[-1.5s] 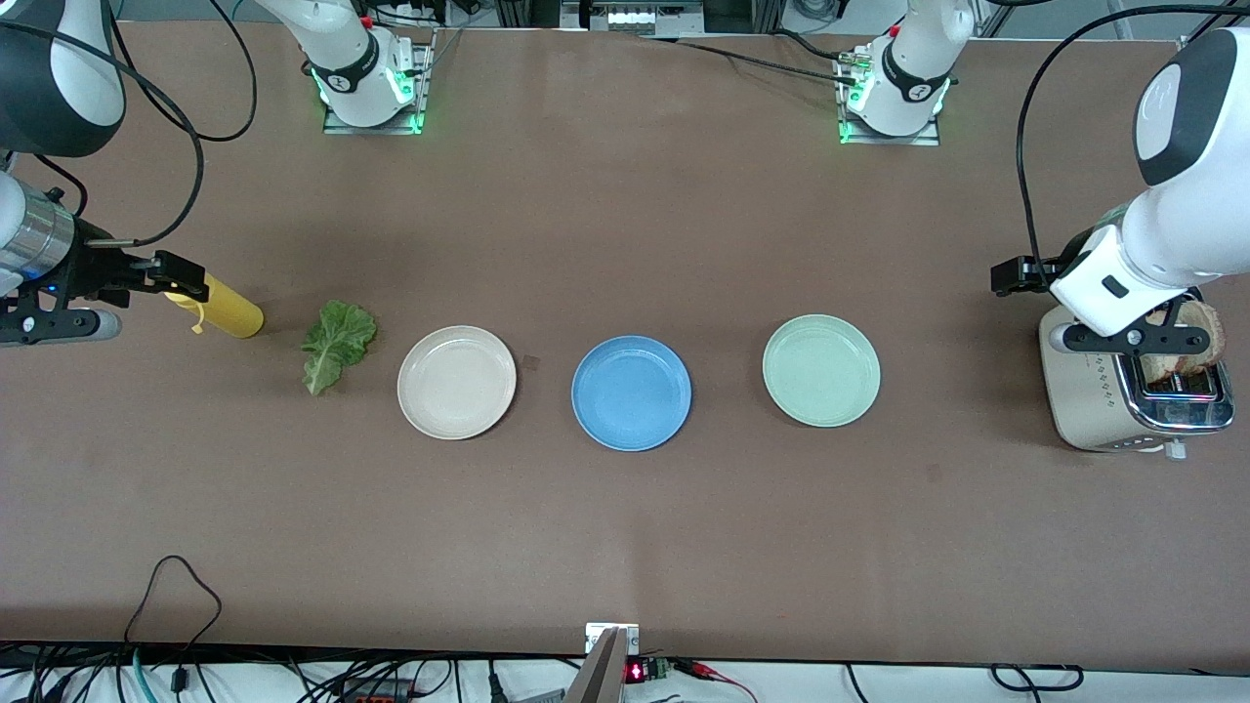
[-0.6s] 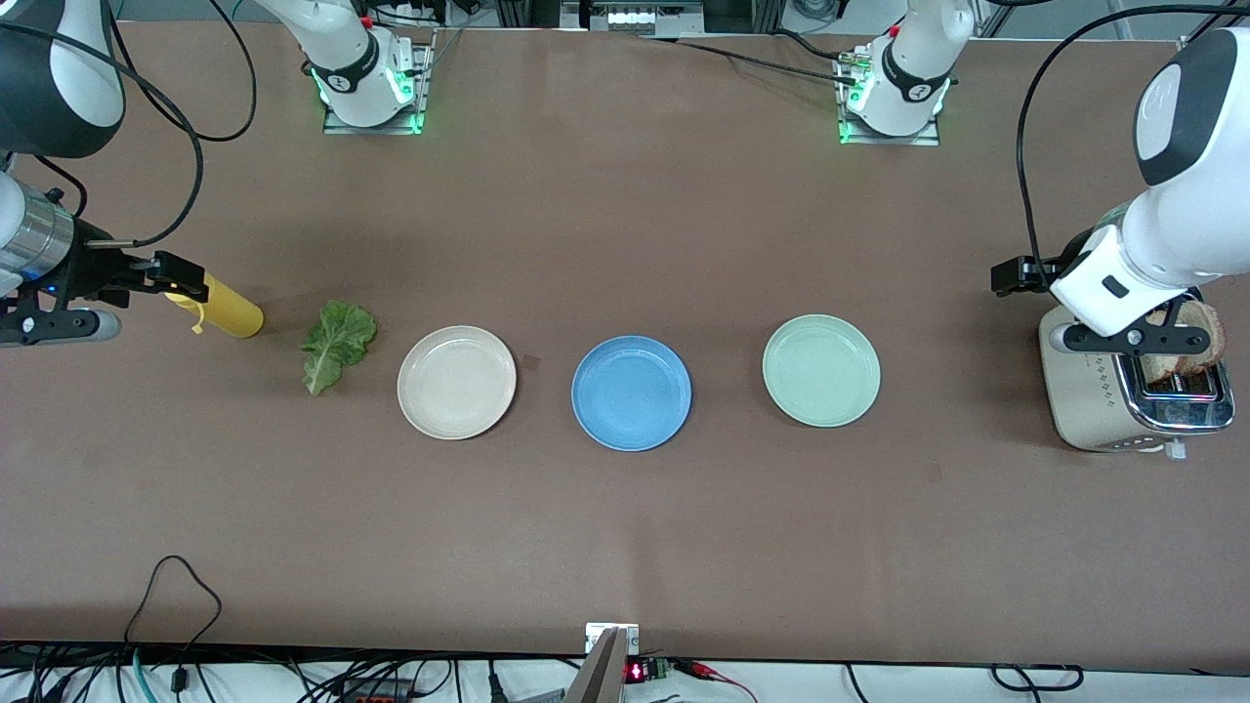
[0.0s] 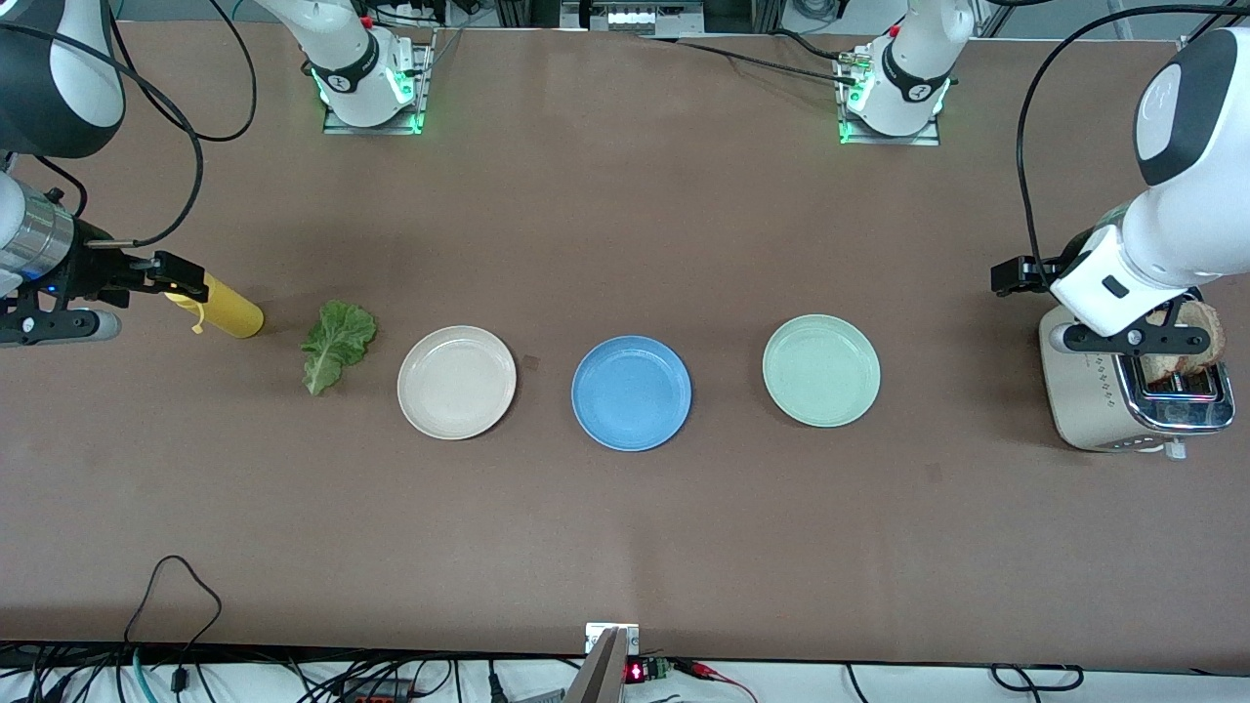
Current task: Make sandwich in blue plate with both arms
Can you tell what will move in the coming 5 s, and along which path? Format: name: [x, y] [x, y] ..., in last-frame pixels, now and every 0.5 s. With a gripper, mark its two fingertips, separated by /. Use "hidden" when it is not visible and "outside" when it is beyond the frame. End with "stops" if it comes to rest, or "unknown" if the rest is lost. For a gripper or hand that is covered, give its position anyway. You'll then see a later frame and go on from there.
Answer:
bread slice: [1154, 348] [1154, 348] [1154, 348] [1154, 348] [1154, 348] [1154, 348] [1154, 348] [1154, 348] [1155, 347] [1159, 334] [1141, 304]
robot's left gripper: [1001, 289]/[1078, 290] [1001, 289]/[1078, 290] [1002, 289]/[1078, 290] [1002, 289]/[1078, 290] [1002, 289]/[1078, 290] [1047, 298]/[1122, 294] [1156, 322]/[1231, 324] [1152, 338]/[1213, 343] [1145, 339]/[1180, 342] [1172, 330]/[1178, 331] [1201, 288]/[1208, 290]

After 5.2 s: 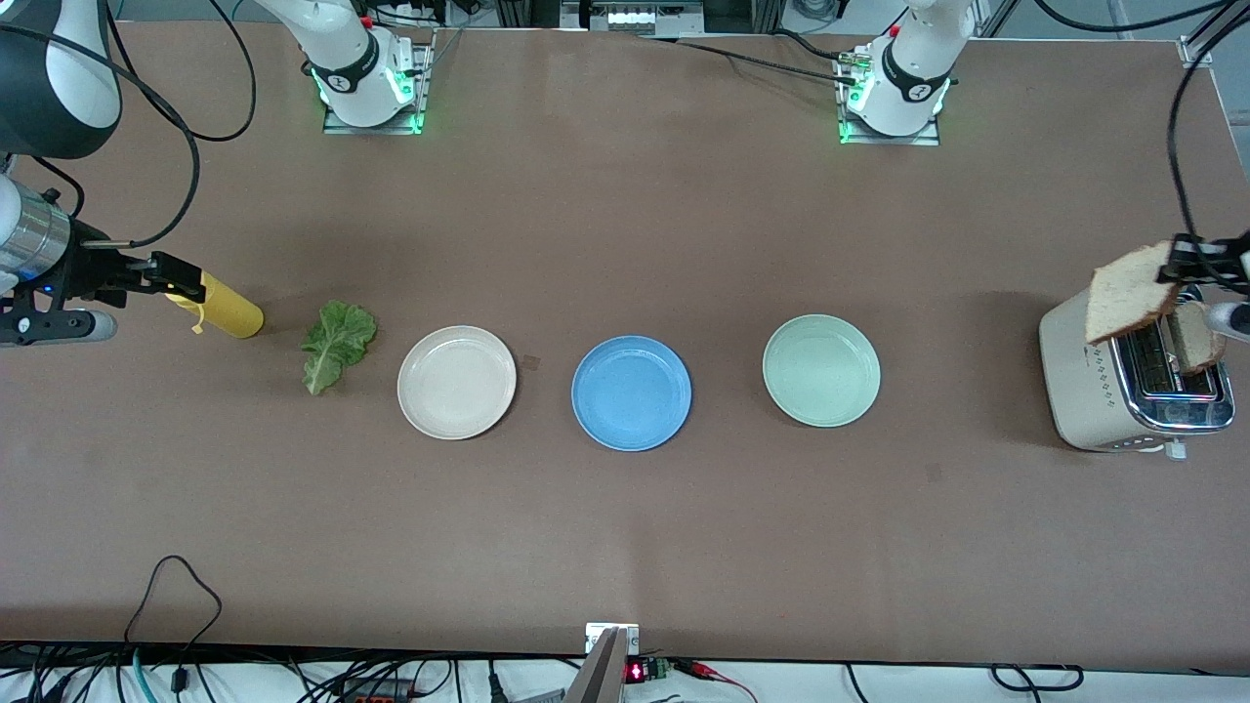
bread slice: [1131, 291] [950, 291] [780, 324] [677, 367] [640, 380] [639, 386] stops
robot's left gripper: [1167, 278]/[1175, 280] [972, 261]/[978, 264] [795, 309]/[800, 312] [700, 363]/[702, 364] [654, 367]/[656, 369] [655, 373]/[664, 378] [718, 358]/[750, 387] [836, 338]/[876, 373] [913, 310]/[961, 345] [964, 298]/[1017, 330] [979, 284]/[1038, 312]
robot's right gripper: [126, 301]/[199, 296] [126, 301]/[198, 296] [125, 301]/[198, 296] [125, 301]/[198, 296] [130, 302]/[202, 297] [160, 313]/[229, 307] [205, 340]/[267, 334] [263, 354]/[317, 364] [289, 357]/[337, 369] [290, 358]/[336, 370] [308, 364]/[325, 368]

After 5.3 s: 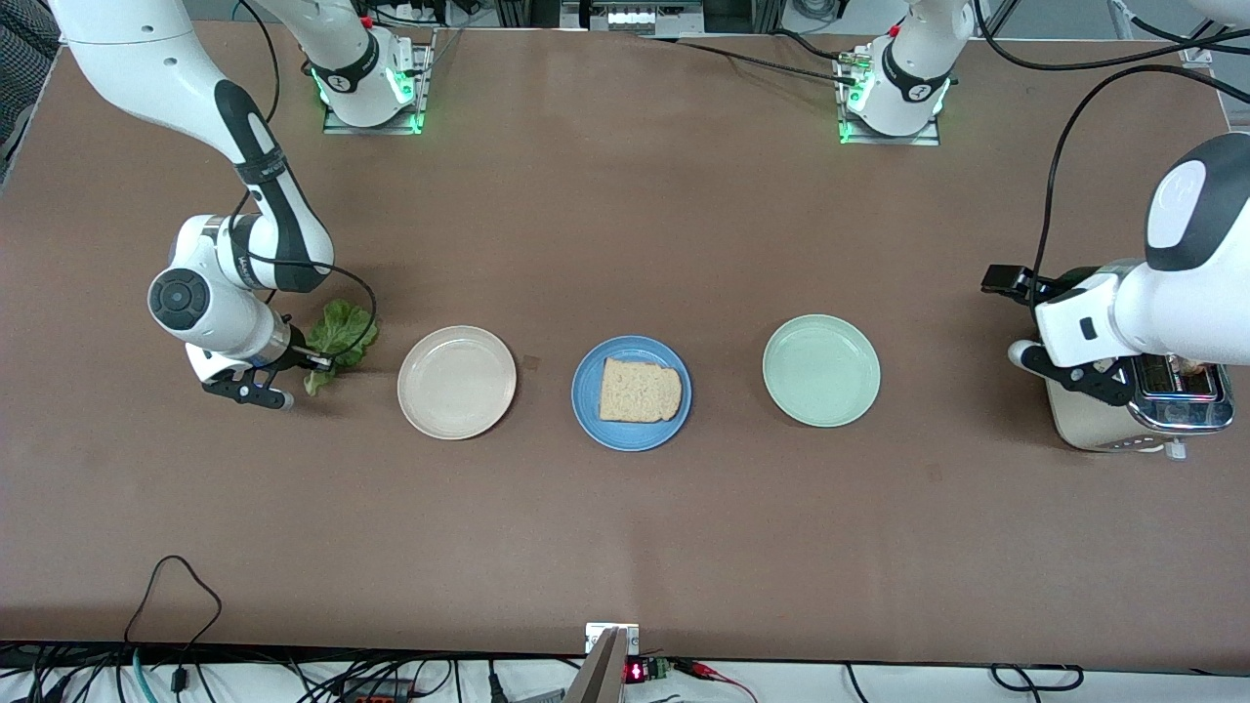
green lettuce leaf: [340, 342] [370, 327] [448, 323] [533, 338] [577, 361] [606, 377] [633, 392] stops
robot's right gripper: [315, 366]/[317, 367] [310, 350]/[312, 351] [425, 335]/[427, 336] [498, 349]/[500, 350] [550, 365]/[551, 366] [578, 390]/[579, 392] [599, 388]/[600, 393] [594, 373]/[601, 411] [541, 357]/[557, 408] [428, 336]/[456, 381] [290, 300]/[335, 326]

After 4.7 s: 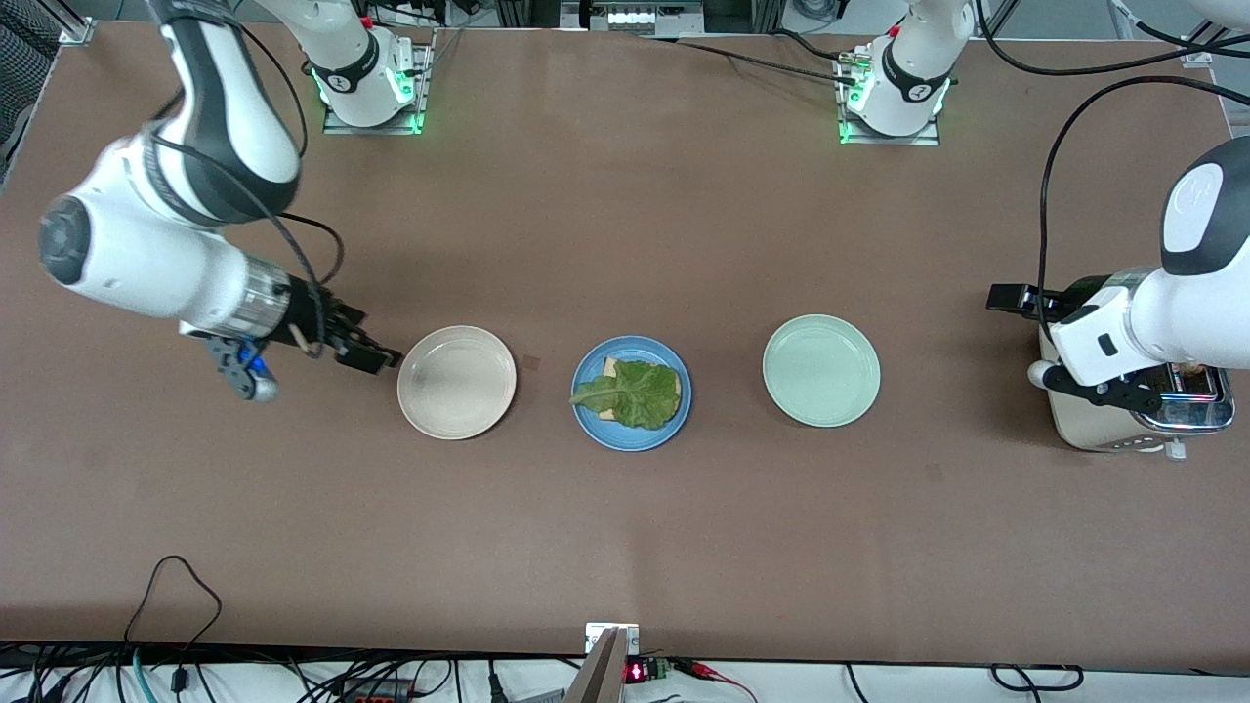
robot's left gripper: [992, 302]/[1057, 318] [992, 302]/[1057, 318] [990, 301]/[1055, 318] [989, 301]/[1055, 318] [987, 301]/[1053, 318] [979, 300]/[1044, 318] [973, 301]/[1039, 317] [969, 306]/[1035, 315] [959, 308]/[1026, 314] stops
robot's right gripper: [361, 321]/[395, 358] [251, 290]/[303, 307] [168, 276]/[230, 271] [122, 263]/[183, 241] [78, 257]/[130, 221] [83, 268]/[121, 217] [118, 287]/[141, 233] [149, 298]/[168, 248] [182, 306]/[200, 259] [202, 321]/[221, 275] [209, 329]/[229, 284]

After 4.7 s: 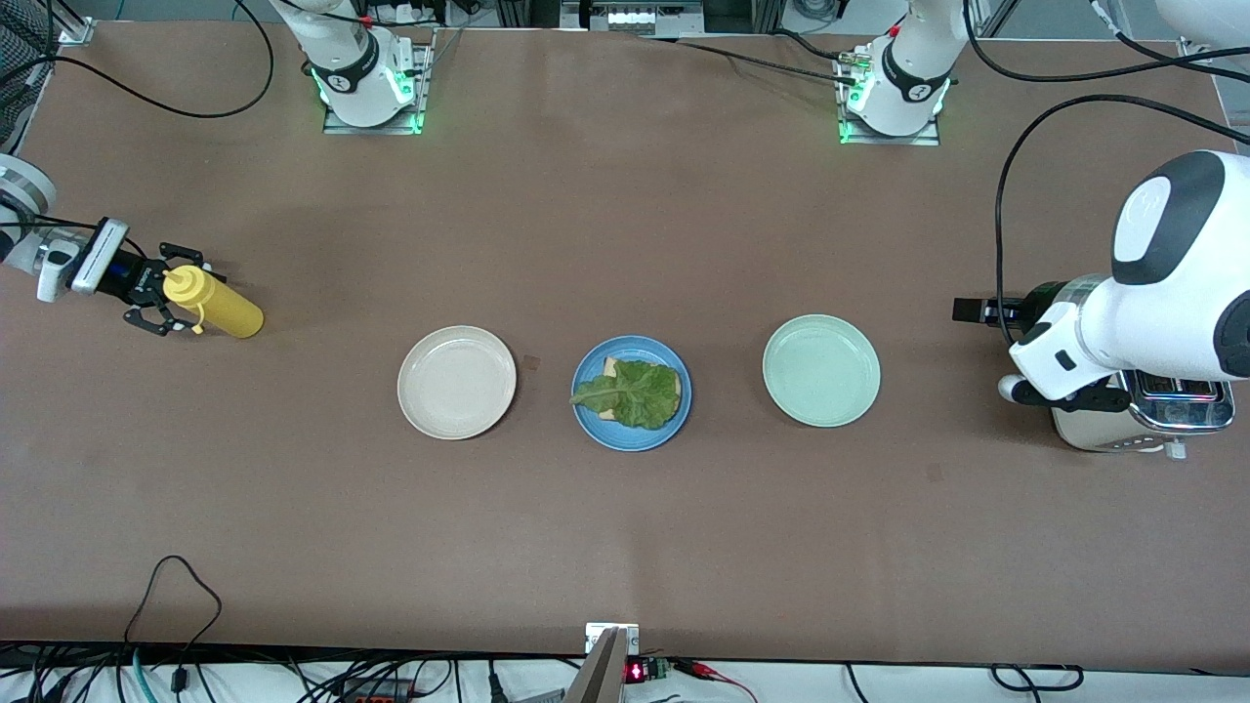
yellow mustard bottle: [215, 303] [215, 303] [215, 305] [217, 310] [217, 325] [230, 337] [312, 337] [396, 337] [480, 336] [505, 349] [500, 355]
robot's left gripper: [960, 309]/[1027, 314] [959, 309]/[1026, 314] [960, 309]/[1027, 315] [960, 310]/[1026, 315] [960, 311]/[1026, 315] [967, 313]/[1034, 317] [1019, 313]/[1087, 311] [1018, 323]/[1082, 320] [1002, 358]/[1069, 357] [1020, 305]/[1094, 302] [1067, 273]/[1145, 266]
robot's right gripper: [206, 326]/[226, 281] [212, 331]/[232, 286] [222, 338]/[241, 292] [235, 334]/[247, 303] [235, 349]/[248, 318] [248, 364]/[258, 331] [327, 368]/[339, 333] [402, 353]/[417, 320] [472, 355]/[483, 324] [500, 368]/[510, 338] [450, 393]/[463, 362]

